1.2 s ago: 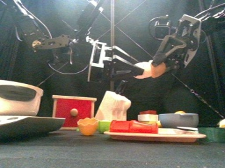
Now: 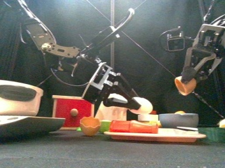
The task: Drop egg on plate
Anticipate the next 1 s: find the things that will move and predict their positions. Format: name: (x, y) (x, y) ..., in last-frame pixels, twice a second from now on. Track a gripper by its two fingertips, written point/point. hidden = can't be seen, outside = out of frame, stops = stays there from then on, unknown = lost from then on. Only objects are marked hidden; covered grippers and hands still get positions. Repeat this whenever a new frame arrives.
white egg: (141, 106) (139, 114) (131, 123)
left gripper: (140, 107)/(140, 101) (138, 115)/(139, 108) (141, 114)/(140, 106)

